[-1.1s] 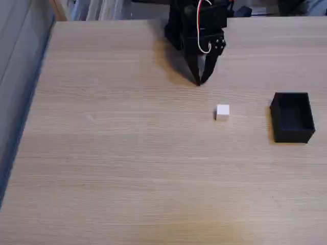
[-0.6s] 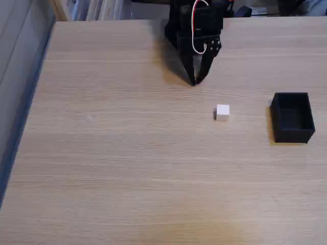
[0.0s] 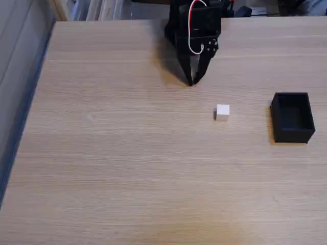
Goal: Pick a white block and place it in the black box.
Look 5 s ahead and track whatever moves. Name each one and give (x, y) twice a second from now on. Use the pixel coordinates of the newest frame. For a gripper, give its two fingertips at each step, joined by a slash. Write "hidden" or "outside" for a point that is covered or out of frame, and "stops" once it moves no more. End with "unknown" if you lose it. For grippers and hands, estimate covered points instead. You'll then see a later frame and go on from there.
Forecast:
white block: (223, 112) (223, 112) (223, 112) (223, 112) (223, 112) (223, 112) (223, 112) (223, 112) (223, 112) (220, 111) (218, 108)
gripper: (193, 84)/(193, 84) (192, 84)/(192, 84) (192, 82)/(193, 82) (196, 78)/(213, 77) (198, 81)/(222, 81) (209, 90)/(234, 90) (214, 102)/(238, 104) (215, 114)/(239, 116) (212, 113)/(236, 115) (214, 111)/(223, 111) (212, 107)/(221, 108)

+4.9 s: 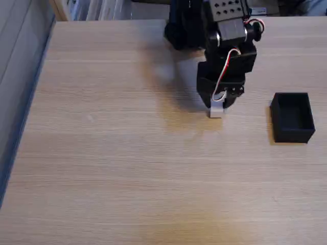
white block: (217, 110) (225, 94) (256, 67) (284, 73) (298, 89) (298, 113) (287, 111) stops
gripper: (212, 108)/(221, 108) (219, 93)/(228, 92) (247, 67)/(256, 64) (274, 73)/(283, 70) (290, 88)/(300, 86) (294, 100)/(313, 96) (275, 93)/(276, 93) (246, 81)/(246, 81) (214, 85)/(214, 85) (195, 96)/(196, 96) (194, 85)/(194, 85)

